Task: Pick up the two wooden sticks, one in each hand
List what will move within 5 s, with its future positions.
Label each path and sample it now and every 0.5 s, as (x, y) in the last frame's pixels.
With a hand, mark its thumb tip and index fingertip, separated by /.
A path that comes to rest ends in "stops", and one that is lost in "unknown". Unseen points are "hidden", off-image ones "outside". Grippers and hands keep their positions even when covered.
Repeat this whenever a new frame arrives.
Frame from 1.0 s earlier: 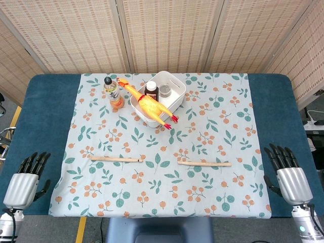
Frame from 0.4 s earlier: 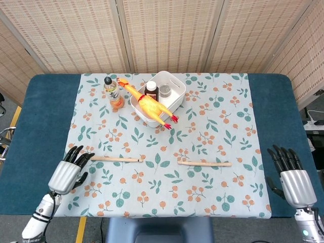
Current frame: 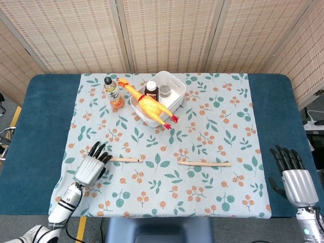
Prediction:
wooden stick: (116, 159) (116, 159) (116, 160) (115, 162) (117, 161) (112, 160) (107, 159) (107, 159) (106, 158) stops
wooden stick: (205, 164) (205, 164) (205, 164) (205, 164) (205, 164) (205, 164) (205, 164) (205, 164) (205, 166) (207, 170) (207, 171)
left robot hand: (105, 169)/(111, 156) (107, 165)/(114, 154) (105, 164)/(111, 155) (104, 164)/(109, 155) (105, 163)/(109, 155) (100, 162)/(103, 154) (94, 161)/(97, 153) (94, 161)/(97, 153) (93, 161)/(97, 153) stops
right robot hand: (270, 178)/(270, 149) (269, 179)/(270, 150) (268, 179)/(269, 150) (267, 180)/(267, 151) (259, 181)/(257, 154) (235, 179)/(229, 156) (212, 174)/(204, 156) (213, 173)/(207, 158) (213, 171)/(208, 159) (213, 171)/(209, 161) (213, 171)/(210, 161)

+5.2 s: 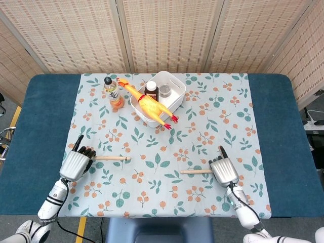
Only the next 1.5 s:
wooden stick: (104, 158) (102, 155) (107, 150) (128, 151)
wooden stick: (207, 171) (205, 170) (194, 164) (173, 159)
left robot hand: (92, 160)/(95, 153) (91, 158)/(93, 151) (97, 155)/(99, 148) (116, 156)/(119, 149)
right robot hand: (213, 172)/(210, 161) (212, 171)/(209, 161) (202, 166)/(200, 159) (183, 160)/(180, 153)

